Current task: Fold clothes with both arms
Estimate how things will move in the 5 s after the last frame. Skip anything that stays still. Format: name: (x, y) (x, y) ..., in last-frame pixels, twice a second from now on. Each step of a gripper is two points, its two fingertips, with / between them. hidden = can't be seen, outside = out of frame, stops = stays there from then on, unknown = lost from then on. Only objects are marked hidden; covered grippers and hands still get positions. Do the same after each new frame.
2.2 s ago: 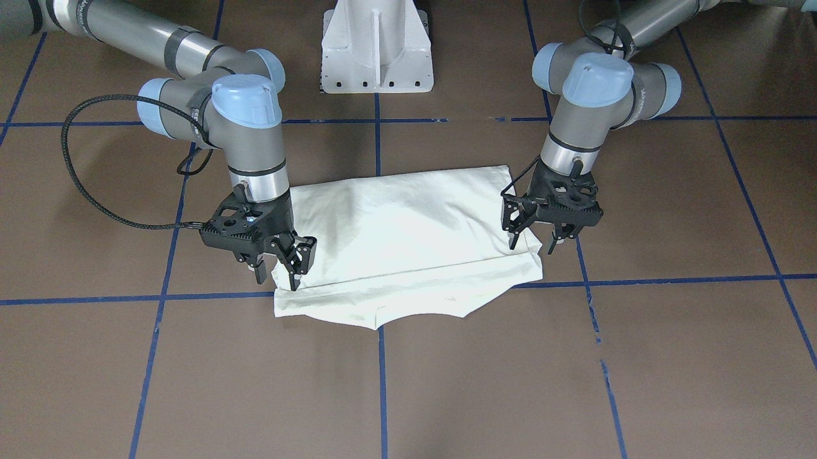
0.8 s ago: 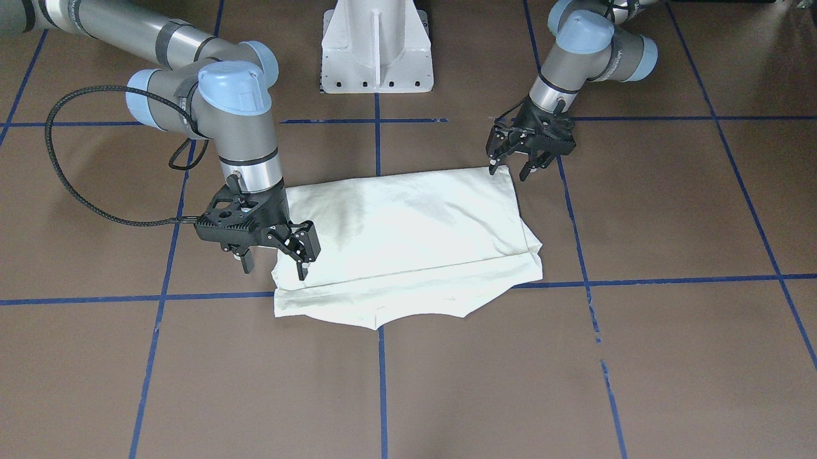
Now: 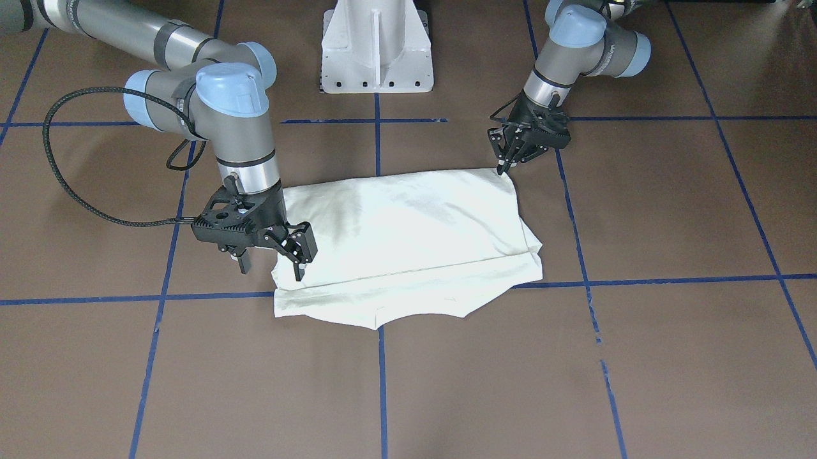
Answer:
white shirt: (403, 245) (429, 270) (455, 295) (469, 310) (479, 320) stops
robot's left gripper: (500, 174)/(500, 174) (544, 211)/(543, 211) (588, 319)/(588, 319) (602, 399)/(600, 399) (658, 382)/(614, 371) (673, 364)/(619, 347) stops
robot's right gripper: (298, 279)/(249, 272) (298, 279)/(249, 272) (297, 279)/(248, 272) (298, 277)/(249, 271) (328, 277)/(279, 270) (370, 288)/(340, 281) (385, 281)/(359, 276) (382, 282)/(358, 278) (384, 280)/(362, 276) (387, 274)/(368, 271) (387, 271)/(373, 268)

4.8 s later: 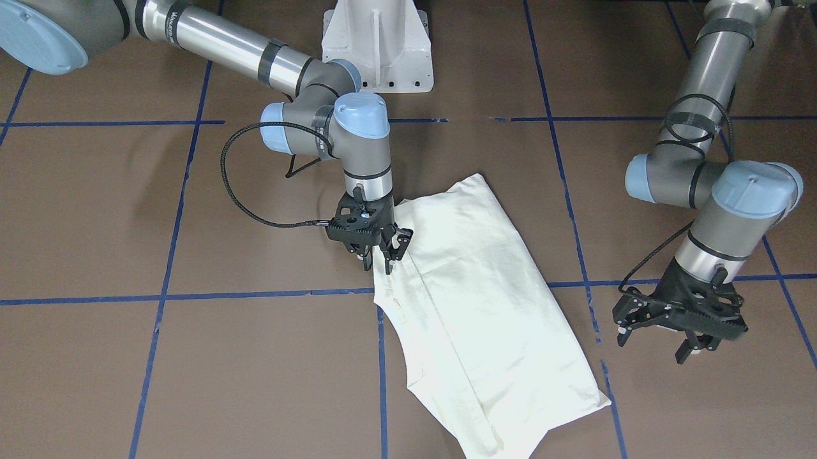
white shirt: (479, 320) (468, 315) (457, 310) (430, 290) (404, 270) (378, 250) stops
robot's left gripper: (675, 360)/(621, 344) (676, 360)/(622, 344) (675, 360)/(621, 344) (674, 360)/(619, 343) (673, 360)/(618, 343) (665, 346)/(612, 327) (666, 322)/(615, 302) stops
robot's right gripper: (388, 271)/(371, 268) (379, 269)/(378, 269) (355, 259)/(354, 259) (318, 203)/(317, 203) (312, 177)/(310, 177) (327, 165)/(295, 167) (339, 136)/(298, 143) (344, 124)/(309, 133) (339, 130)/(315, 136) (333, 134)/(324, 137) (331, 135)/(327, 136)

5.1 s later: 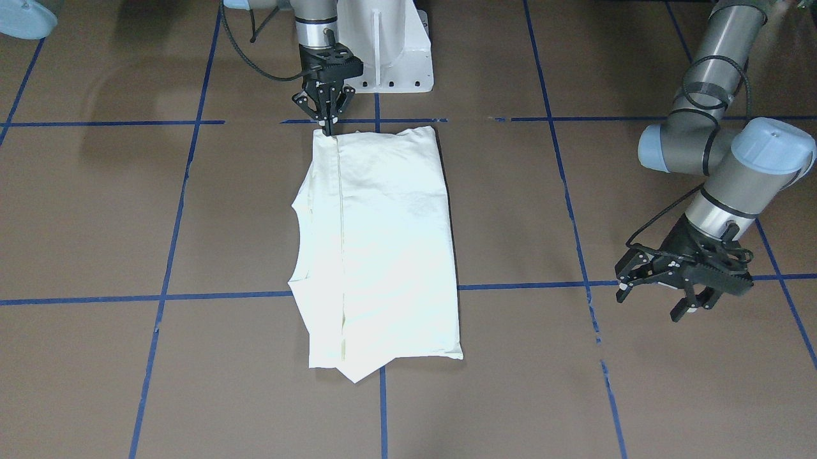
robot's left gripper: (670, 319)/(619, 301) (666, 318)/(616, 300) (664, 317)/(614, 300) (664, 317)/(614, 300) (662, 317)/(613, 299) (658, 316)/(608, 298) (657, 316)/(608, 298) (656, 315)/(607, 298) (653, 314)/(605, 297) stops
robot's right gripper: (330, 136)/(329, 136) (326, 134)/(326, 135) (296, 135)/(295, 135) (296, 124)/(294, 124) (313, 128)/(283, 127) (322, 163)/(278, 163) (313, 165)/(270, 167) (300, 172)/(257, 173) (260, 190)/(215, 190) (267, 213)/(218, 213) (322, 245)/(274, 248)

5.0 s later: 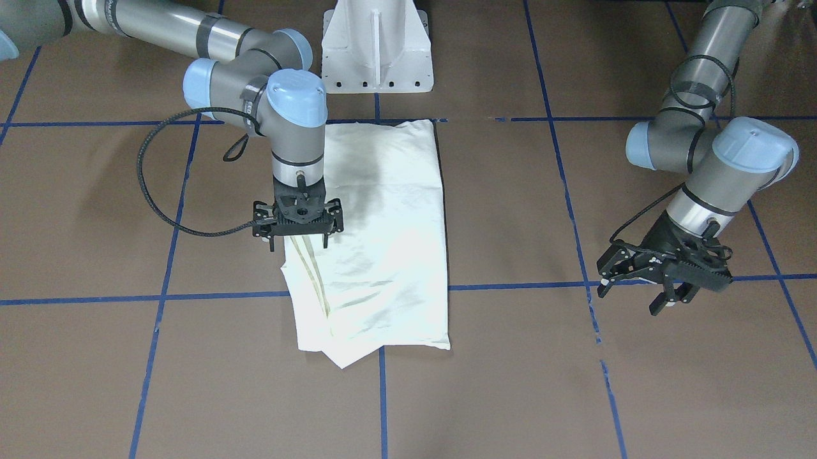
robot's left gripper: (649, 312)/(600, 295) (648, 312)/(600, 295) (645, 311)/(597, 294) (641, 311)/(594, 294) (586, 273)/(542, 257) (520, 191)/(483, 175) (472, 149)/(442, 140) (440, 134)/(423, 132) (437, 131)/(419, 130) stops
robot's right gripper: (321, 244)/(273, 247) (319, 261)/(273, 266) (275, 280)/(226, 286) (237, 295)/(183, 304) (264, 271)/(216, 280) (285, 195)/(247, 197) (291, 152)/(259, 154) (293, 145)/(261, 147) stops

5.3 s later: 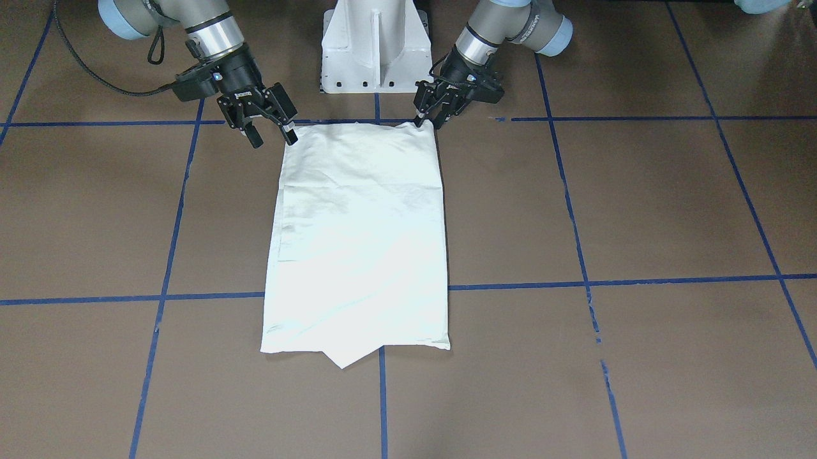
robot's left gripper: (434, 127)/(416, 126) (425, 129)/(410, 127) (417, 129)/(413, 128) (415, 128)/(414, 128) stops
robot's right gripper: (293, 145)/(261, 148) (293, 145)/(261, 148) (296, 144)/(264, 147) (305, 141)/(278, 141) (321, 138)/(299, 130) (328, 139)/(304, 130) (326, 141)/(303, 132) (326, 143)/(303, 134) (336, 146)/(316, 138) (333, 147)/(325, 143) (329, 144)/(328, 144)

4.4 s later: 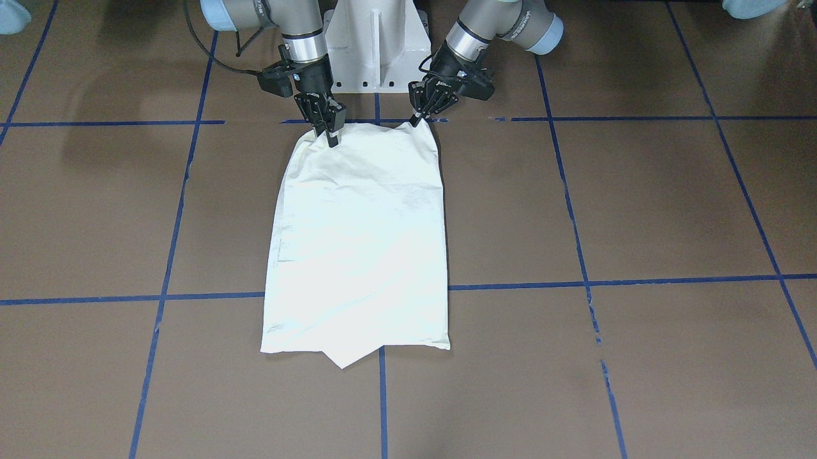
white shirt: (360, 240) (360, 240) (361, 195) (361, 145) (363, 174) (364, 199) (362, 210) stops
robot's left gripper: (413, 126)/(412, 126) (411, 125)/(411, 125) (408, 80)/(408, 80) (422, 24)/(422, 24) (413, 71)/(412, 71) (420, 140)/(420, 140) (423, 178)/(423, 178) (429, 185)/(414, 186) (449, 174)/(405, 169) (457, 172)/(411, 166) (457, 172)/(411, 166)
robot's right gripper: (334, 147)/(324, 143) (329, 145)/(328, 145) (321, 111)/(320, 111) (306, 53)/(305, 53) (322, 109)/(321, 108) (310, 189)/(309, 188) (311, 230)/(310, 229) (317, 234)/(311, 231) (341, 219)/(301, 212) (350, 203)/(305, 204) (322, 236)/(276, 238)

